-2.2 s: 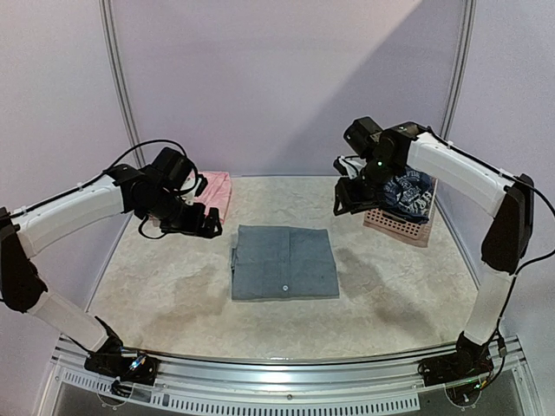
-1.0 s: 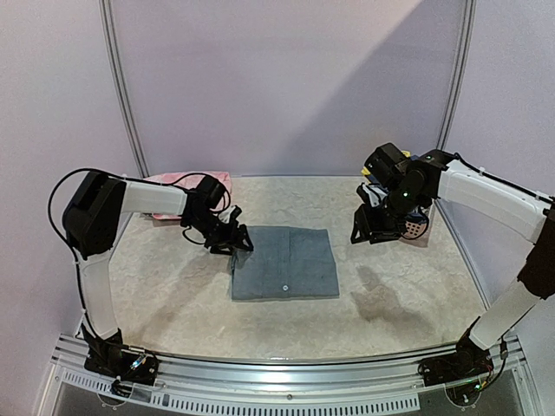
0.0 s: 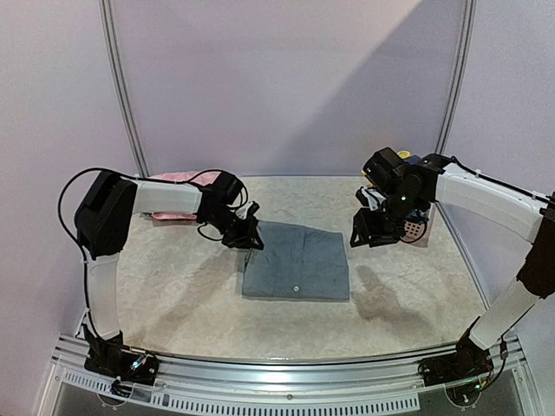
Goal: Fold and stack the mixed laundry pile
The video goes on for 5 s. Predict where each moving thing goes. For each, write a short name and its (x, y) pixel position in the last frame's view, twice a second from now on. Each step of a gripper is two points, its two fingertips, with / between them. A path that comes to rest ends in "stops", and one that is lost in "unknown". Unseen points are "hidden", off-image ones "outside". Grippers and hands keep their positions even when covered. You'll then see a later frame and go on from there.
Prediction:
folded grey button shirt: (296, 263) (282, 251) (261, 230) (239, 206) (220, 192) (202, 180) (189, 171) (186, 174) (186, 182) stops
robot's left gripper: (262, 248)/(262, 247) (251, 233)/(251, 233) (241, 210)/(241, 210) (221, 184)/(222, 184) (202, 164)/(203, 164) (186, 155)/(187, 156) (170, 145)/(171, 145) (169, 154)/(169, 154) (164, 166)/(164, 166) (147, 169)/(161, 169) (132, 153)/(159, 149)
robot's right gripper: (351, 245)/(369, 245) (354, 250)/(372, 250) (355, 250)/(373, 250) (359, 254)/(377, 254) (360, 256)/(378, 256) (356, 259)/(374, 259) (349, 261)/(367, 261) (335, 255)/(353, 256) (318, 249)/(337, 250) (314, 248)/(332, 249) (317, 260)/(336, 260)

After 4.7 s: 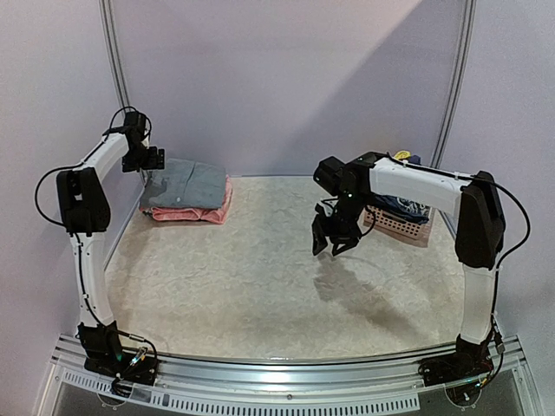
robot's left gripper: (135, 168)/(161, 166) (145, 152)/(170, 148) (164, 172)/(187, 169) (160, 184)/(181, 181) (159, 186)/(179, 182) (144, 164)/(166, 158) (160, 202)/(189, 199) (157, 217)/(189, 216) (143, 224)/(176, 220) (159, 231)/(187, 226) (172, 237)/(195, 234)
robot's right gripper: (314, 254)/(333, 254) (321, 264)/(340, 264) (325, 268)/(344, 268) (320, 262)/(339, 262) (317, 258)/(336, 257) (319, 239)/(339, 238) (323, 226)/(348, 224) (325, 214)/(362, 212) (369, 180)/(398, 198) (385, 169)/(408, 191) (394, 184)/(408, 198)

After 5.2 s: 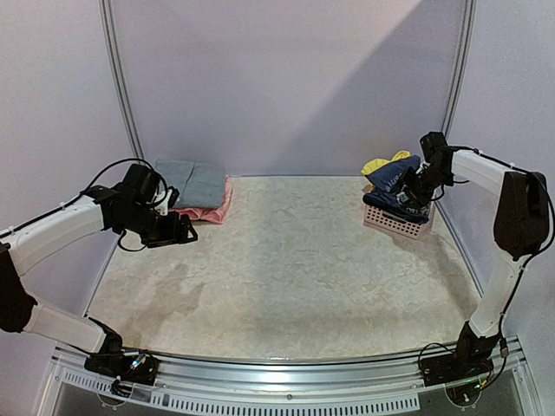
navy printed shirt: (398, 191) (398, 191) (398, 191) (398, 190) (398, 189) (386, 178) (366, 172) (356, 189) (327, 202) (306, 248) (310, 272)
robot's left gripper: (175, 241)/(198, 238) (177, 242)/(199, 240) (179, 243)/(201, 241) (180, 243)/(202, 242) (184, 239)/(205, 238) (193, 229)/(212, 227) (191, 226)/(209, 225) (204, 233)/(221, 233) (225, 241)/(240, 243) (214, 254)/(230, 259) (220, 281)/(235, 291)
robot's right gripper: (391, 192)/(403, 204) (395, 195)/(401, 202) (393, 196)/(403, 207) (396, 200)/(397, 201) (401, 186)/(401, 187) (393, 124)/(393, 124) (396, 81)/(396, 81) (367, 112)/(367, 112) (345, 90)/(345, 90) (340, 207)/(340, 207) (350, 235)/(350, 235)

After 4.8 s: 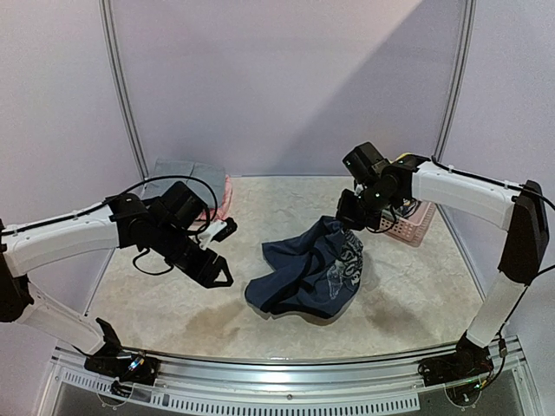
navy printed shirt: (310, 271) (310, 274) (310, 276) (310, 276) (310, 276) (310, 276) (310, 276) (310, 277) (308, 280) (303, 286) (304, 288)
robot's left gripper: (217, 275)/(232, 284) (234, 267)/(250, 276) (246, 257)/(261, 264) (236, 266)/(252, 273) (245, 247)/(262, 254) (261, 245)/(279, 252) (269, 253)/(284, 258) (278, 254)/(282, 255) (274, 258)/(274, 258) (262, 265)/(262, 265) (234, 277)/(234, 277)
robot's right gripper: (343, 224)/(343, 225) (368, 251)/(372, 251) (367, 241)/(385, 244) (352, 237)/(374, 241) (326, 256)/(349, 256) (327, 271)/(355, 271) (314, 282)/(344, 280) (309, 286)/(339, 283) (284, 277)/(310, 275) (291, 292)/(303, 291) (321, 300)/(324, 300)

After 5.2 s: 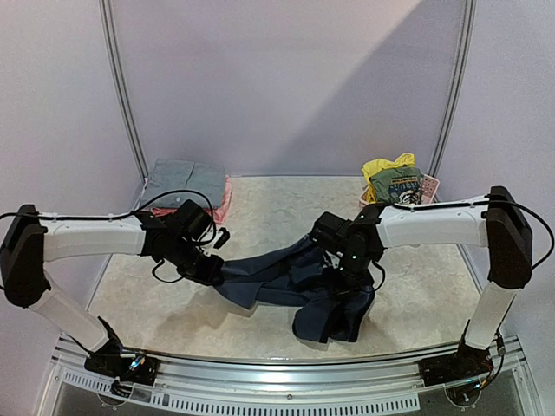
navy printed shirt: (305, 288) (295, 293) (299, 296) (299, 296) (299, 296) (299, 296) (297, 296) (292, 295) stops
robot's left gripper: (221, 281)/(222, 281) (191, 284)/(200, 286) (197, 303)/(211, 310) (210, 321)/(222, 328) (211, 318)/(218, 323) (212, 312)/(212, 312) (195, 295)/(195, 296) (182, 281)/(182, 281) (188, 276)/(188, 276) (189, 278)/(189, 279) (187, 282)/(187, 282)
robot's right gripper: (339, 297)/(340, 297) (369, 284)/(375, 282) (361, 282)/(376, 278) (361, 280)/(378, 278) (367, 280)/(384, 280) (357, 284)/(374, 284) (330, 310)/(346, 309) (352, 305)/(367, 305) (358, 260)/(372, 261) (331, 303)/(350, 304) (317, 301)/(337, 309)

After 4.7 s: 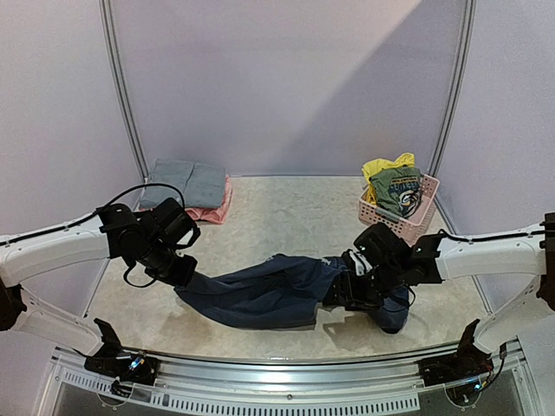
navy printed shirt: (290, 293) (290, 293) (290, 293) (290, 290) (287, 273) (284, 234) (260, 207) (250, 199) (270, 272) (280, 304) (280, 306)
robot's left gripper: (189, 280)/(189, 280) (187, 282)/(187, 282) (187, 282)/(187, 282) (185, 280)/(185, 280) (169, 252)/(169, 252) (146, 195)/(146, 195) (110, 135)/(111, 135) (65, 107)/(65, 107) (162, 160)/(162, 160) (164, 211)/(188, 212) (172, 262)/(195, 265)
robot's right gripper: (324, 303)/(345, 308) (317, 301)/(332, 309) (320, 297)/(328, 303) (326, 288)/(327, 289) (353, 233)/(354, 234) (380, 171)/(381, 171) (379, 139)/(380, 139) (402, 130)/(403, 130) (351, 174)/(352, 175) (327, 204)/(350, 210) (364, 248)/(387, 253)

